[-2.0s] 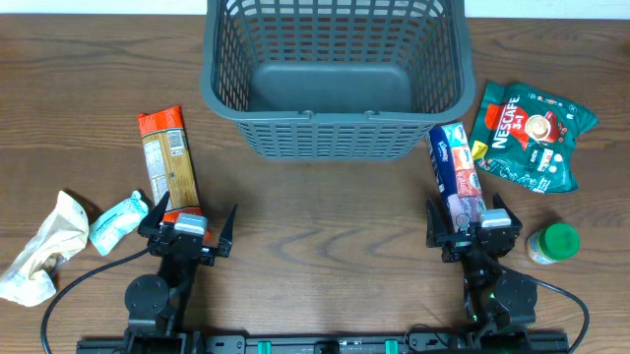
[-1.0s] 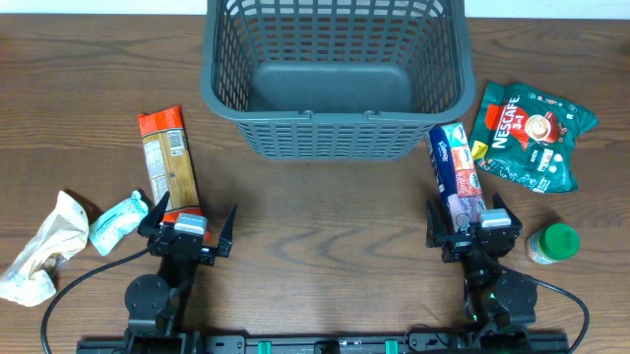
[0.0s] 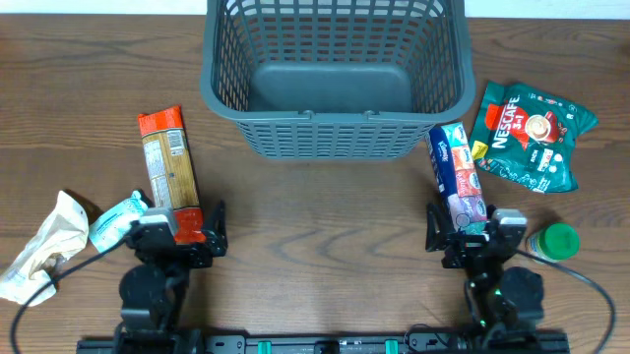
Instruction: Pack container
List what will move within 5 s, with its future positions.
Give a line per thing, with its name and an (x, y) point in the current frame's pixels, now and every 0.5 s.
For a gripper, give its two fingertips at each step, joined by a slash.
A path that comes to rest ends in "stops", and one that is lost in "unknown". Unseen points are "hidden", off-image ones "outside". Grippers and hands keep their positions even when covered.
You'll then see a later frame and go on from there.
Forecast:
Kleenex tissue multipack: (461, 189) (461, 189) (461, 189) (461, 189) (461, 189) (462, 187) (484, 170) (547, 123) (485, 80) (393, 38) (342, 67)
robot's left gripper: (162, 211)/(212, 205) (154, 194)/(204, 181) (136, 199)/(185, 179) stops
robot's right gripper: (441, 206)/(488, 208) (470, 217)/(525, 228) (488, 212)/(553, 220) (466, 172)/(522, 166) (444, 188)/(492, 181) (432, 194)/(475, 190) (453, 187)/(458, 187) (540, 123)/(546, 127) (549, 10)/(559, 9) (388, 8)/outside (332, 78)/(333, 72)

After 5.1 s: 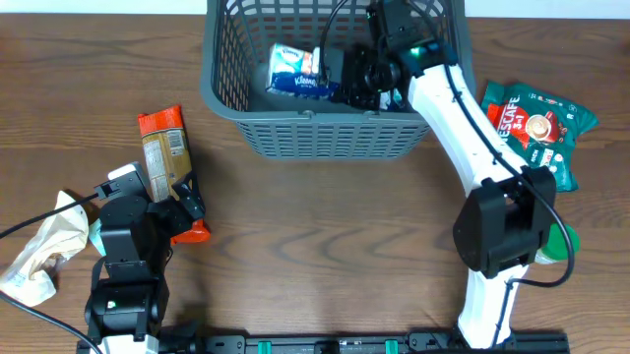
Kleenex tissue multipack: (337, 82) (325, 107) (325, 107) (324, 107) stops
orange spaghetti packet: (173, 175) (173, 175) (173, 175) (173, 175) (173, 175) (173, 175) (173, 175) (174, 174) (166, 149) (171, 112) (200, 68)
robot's left gripper: (136, 200)/(185, 179) (136, 200)/(185, 179) (114, 199)/(169, 175) (117, 172)/(173, 152) (135, 163)/(186, 148) (134, 193)/(182, 178) (149, 199)/(193, 187) (169, 191)/(180, 188) (178, 188)/(181, 187) (126, 110)/(129, 109) (188, 59)/(191, 60)
robot's right gripper: (331, 88)/(332, 82) (327, 81)/(353, 39) (522, 2)/(582, 13) (463, 97)/(508, 114) (418, 144)/(460, 155) (419, 143)/(461, 155) (420, 144)/(462, 155) (420, 144)/(462, 156) (427, 146)/(469, 158) (449, 145)/(491, 162) (450, 146)/(492, 162)

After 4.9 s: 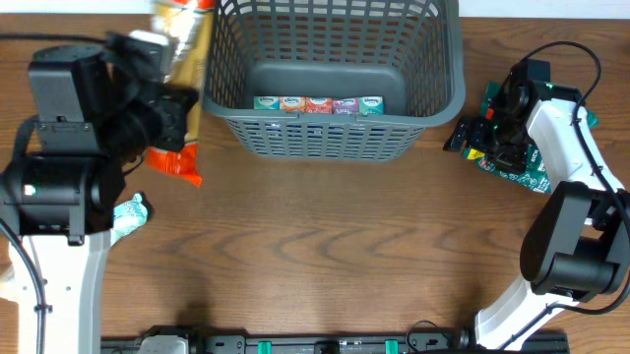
orange spaghetti packet: (184, 84) (266, 5) (323, 55) (317, 76) (309, 76) stops
green Nescafe bag: (529, 136) (529, 136) (529, 136) (529, 136) (529, 136) (529, 136) (529, 136) (529, 136) (528, 134) (529, 132) (585, 64)
robot's left gripper: (172, 82)/(175, 83) outside (293, 59)/(294, 61) (286, 49)/(305, 94) outside/(236, 23) (76, 94)/(139, 85) (106, 129)/(160, 117) (108, 128)/(162, 117) (112, 126)/(166, 116) stops
robot's right gripper: (450, 146)/(492, 162) (450, 147)/(492, 163) (449, 148)/(491, 165) (450, 146)/(492, 162) (486, 101)/(534, 119) outside (604, 114)/outside (541, 141)/(576, 157) (530, 142)/(557, 155) (539, 150)/(539, 150) outside

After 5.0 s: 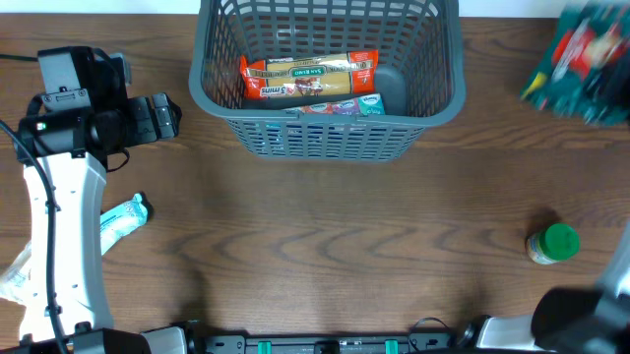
green Nescafe bag: (585, 64) (463, 18) (358, 63) (364, 75) stops
robot's left gripper: (114, 127)/(167, 116) (115, 127)/(167, 117) (114, 127)/(167, 117) (113, 124)/(167, 114) (108, 130)/(162, 119) (68, 152)/(120, 131) stops
robot's right gripper: outside outside (386, 59)/(386, 58) (367, 101)/(380, 69) (453, 8)/outside (576, 101)/outside (526, 201)/(576, 242) (518, 231)/(548, 278) (524, 219)/(550, 264) (525, 222)/(549, 266) (540, 227)/(562, 273)

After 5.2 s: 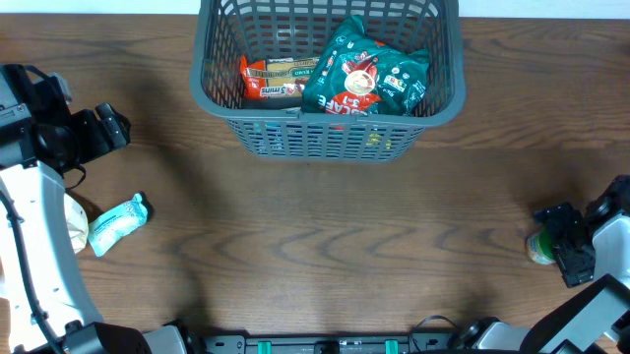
green-lidded jar: (552, 244) (552, 244) (553, 245) (555, 233) (546, 128) (475, 42) (378, 70) (369, 88) (362, 85) stops
robot's left gripper: (66, 154)/(117, 132) (66, 154)/(117, 132) (66, 154)/(117, 131) (66, 154)/(117, 132) (66, 154)/(117, 131) (66, 154)/(118, 132) (67, 156)/(119, 134) (67, 156)/(119, 134) (70, 166)/(122, 143) (60, 244)/(110, 198) (123, 251)/(112, 198)
robot's right gripper: (543, 225)/(565, 270) (535, 227)/(557, 270) (541, 233)/(556, 260) (537, 232)/(552, 258) (562, 103)/(592, 120) (435, 48)/(468, 18) (353, 95)/(366, 68) (346, 98)/(371, 56) (555, 12)/(616, 39) (534, 74)/(582, 105) (493, 92)/(539, 116)

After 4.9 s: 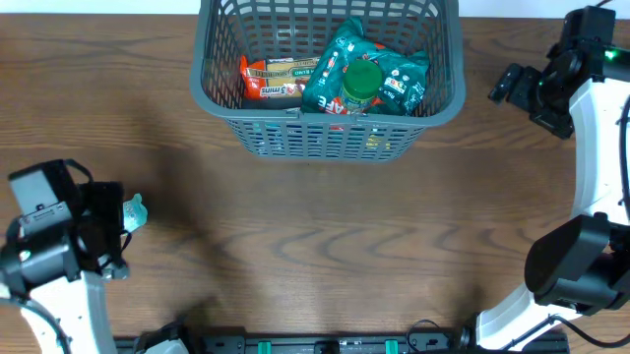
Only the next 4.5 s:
light blue wipes packet: (118, 223) (118, 223) (118, 223) (118, 223) (118, 223) (118, 223) (120, 213) (124, 187) (148, 109) (211, 32)
robot's left gripper: (114, 256)/(112, 199) (145, 250)/(123, 207) (144, 255)/(117, 216) (142, 266)/(117, 230) (128, 257)/(109, 216) (127, 256)/(111, 216) (123, 248)/(114, 224) (131, 217)/(130, 216) (109, 98)/(109, 97) (201, 30)/(202, 30)
robot's right gripper: (497, 93)/(543, 118) (489, 92)/(536, 114) (489, 91)/(537, 111) (487, 90)/(535, 110) (477, 90)/(526, 108) (477, 89)/(525, 108) (477, 90)/(525, 108) (476, 90)/(525, 107) stops

